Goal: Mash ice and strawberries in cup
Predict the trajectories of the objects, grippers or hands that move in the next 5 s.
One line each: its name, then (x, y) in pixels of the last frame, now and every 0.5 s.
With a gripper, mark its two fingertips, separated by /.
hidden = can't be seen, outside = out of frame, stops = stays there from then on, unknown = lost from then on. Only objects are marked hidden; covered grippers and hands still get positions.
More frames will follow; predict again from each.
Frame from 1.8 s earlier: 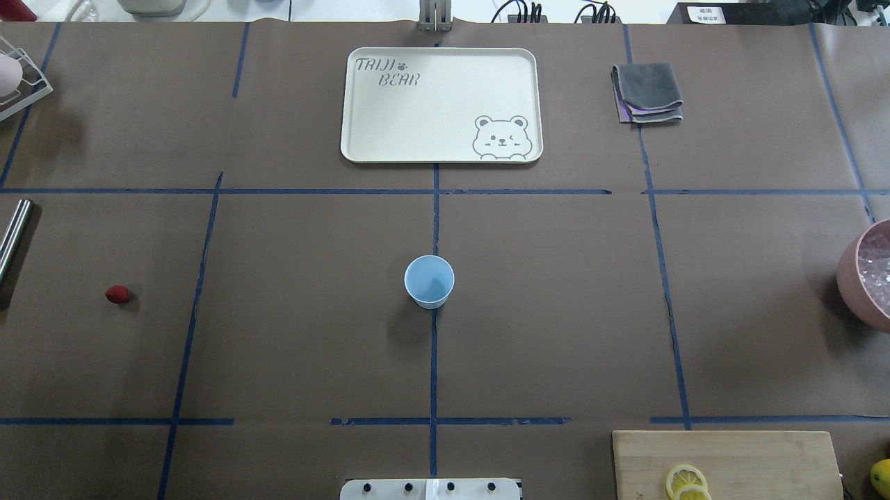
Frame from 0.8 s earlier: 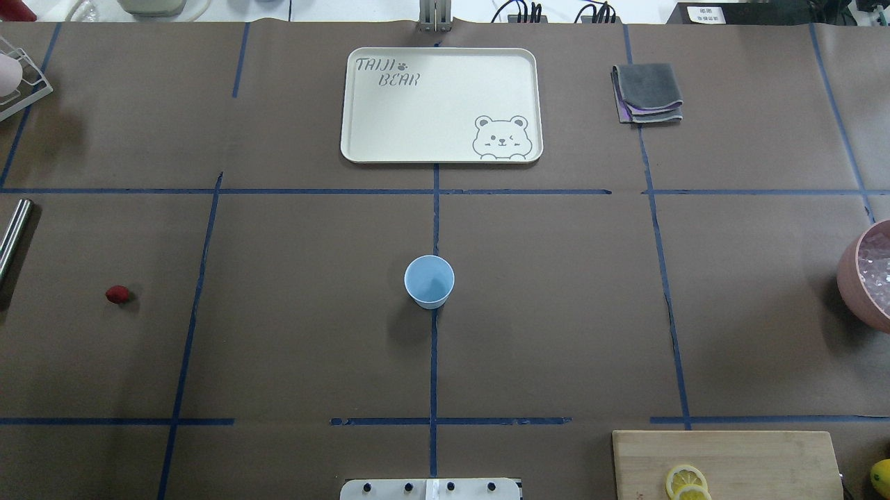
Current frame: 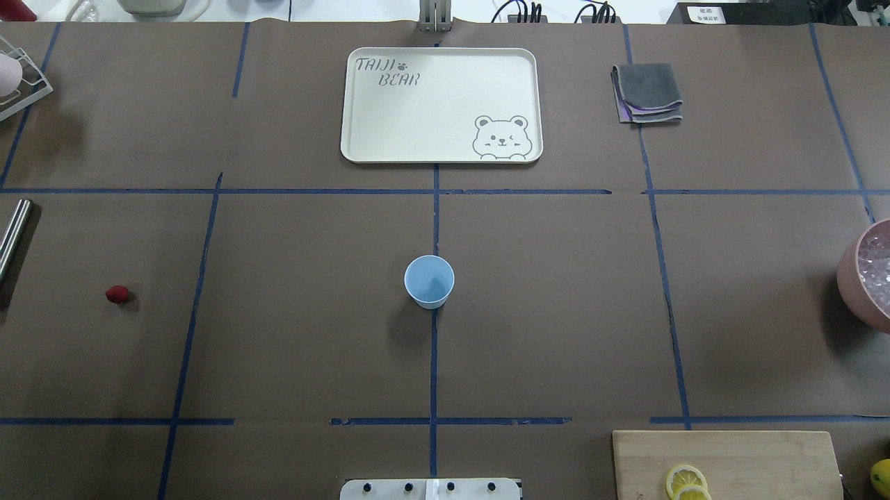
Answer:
robot's right gripper: outside outside (884, 255)/outside (885, 268)/outside (883, 275)/outside (888, 273)/outside outside (853, 188)/(871, 183) (679, 182)/(697, 178) (529, 216)/(549, 213) (433, 264)/(453, 262)

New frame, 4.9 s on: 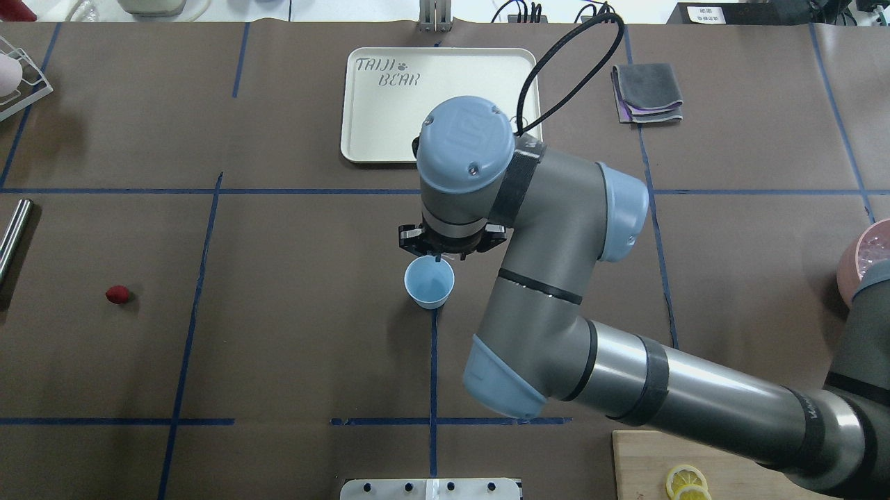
clear ice cube: (448, 257) (432, 279) (430, 283) (428, 288) stops
robot's right gripper: (440, 256)/(461, 254) (427, 275)/(447, 274) (423, 273)/(443, 272) (403, 273)/(452, 271) (453, 219)/(512, 216) (647, 195)/(700, 179) (832, 225)/(870, 192) outside outside outside outside

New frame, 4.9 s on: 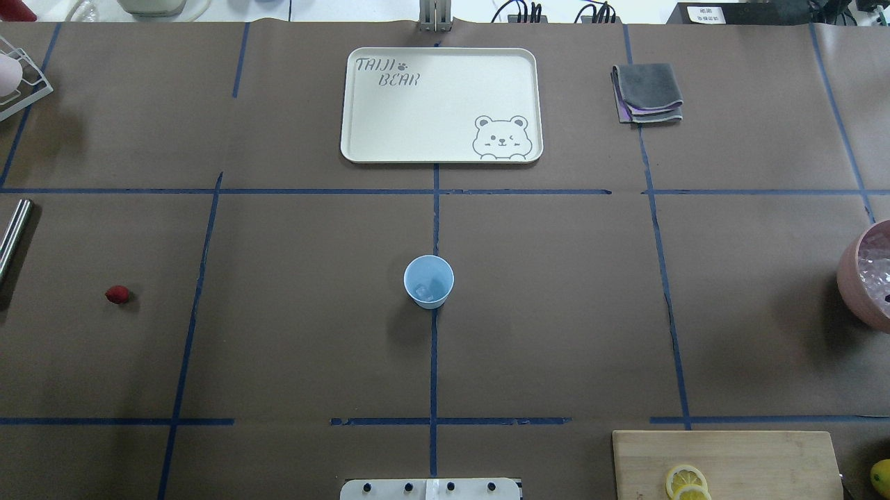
clear ice cube: hidden hidden hidden hidden (815, 218) (680, 209) (543, 228) (422, 261) (425, 272) (429, 279) (432, 283)
robot's right gripper: outside outside outside (889, 295)/outside (836, 235)/(844, 227) (672, 207)/(683, 202) (506, 223)/(520, 222) (414, 254)/(428, 254) (414, 269)/(427, 269) (396, 269)/(445, 267) (392, 259)/(450, 257)

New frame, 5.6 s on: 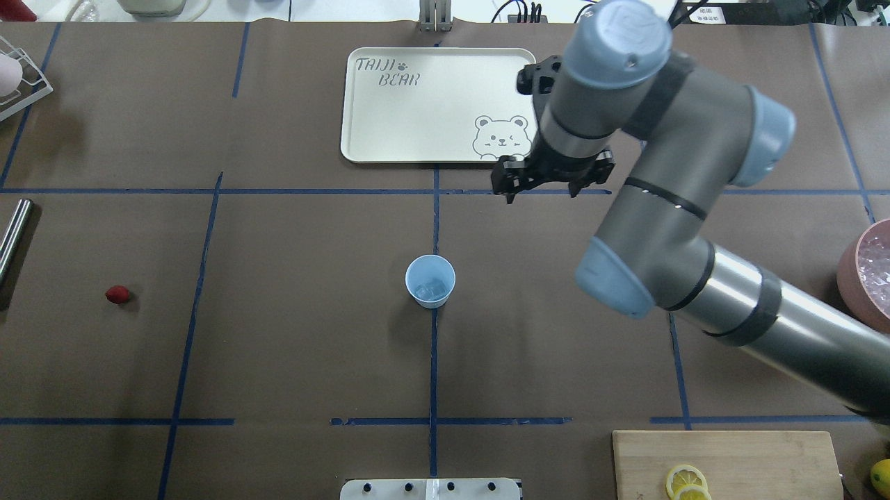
robot's right gripper: (514, 198)/(571, 192) (683, 176)/(734, 158) (862, 219)/outside outside outside outside outside outside outside outside outside

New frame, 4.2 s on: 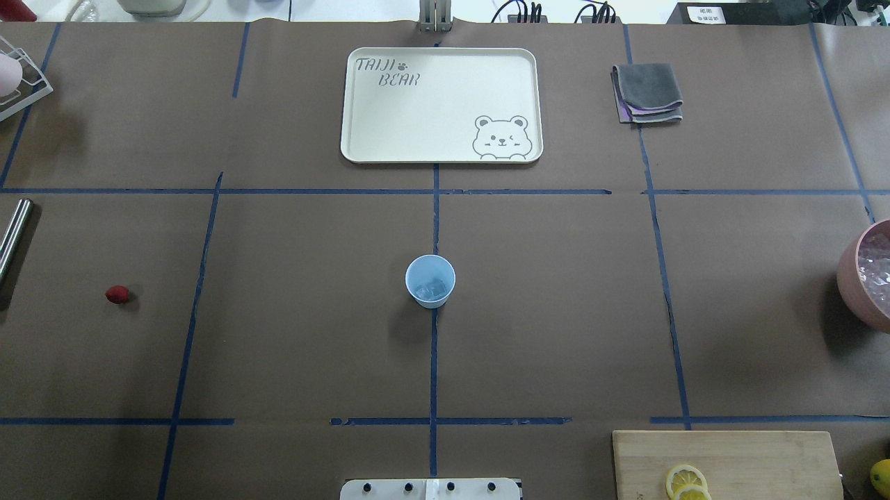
clear ice cube: hidden hidden hidden (887, 206) (805, 176) (634, 188) (508, 224) (436, 259) (435, 276) (434, 293) (434, 293)
robot's right gripper: outside outside outside outside (814, 174)/(828, 169) (625, 184)/(639, 183) (482, 226)/(497, 226) (423, 261)/(438, 261) (419, 277)/(436, 277) (404, 272)/(452, 273) (470, 186)/(529, 185)

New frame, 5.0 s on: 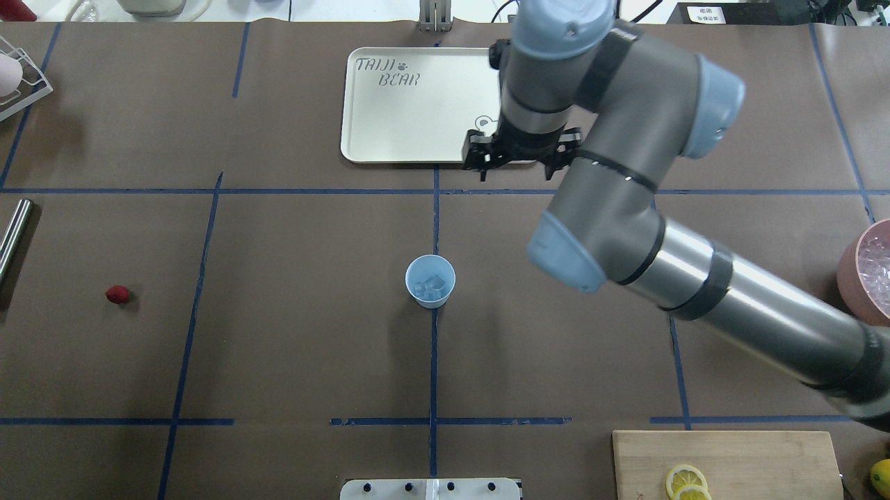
robot's left gripper: outside outside outside outside outside (16, 230)/(71, 238) (69, 267)/(123, 274) (84, 282)/(134, 289) (89, 289)/(135, 296) (109, 293)/(126, 296) (123, 284)/(140, 287)
robot's right gripper: (488, 177)/(547, 176) (715, 127)/(770, 111) outside outside outside stops

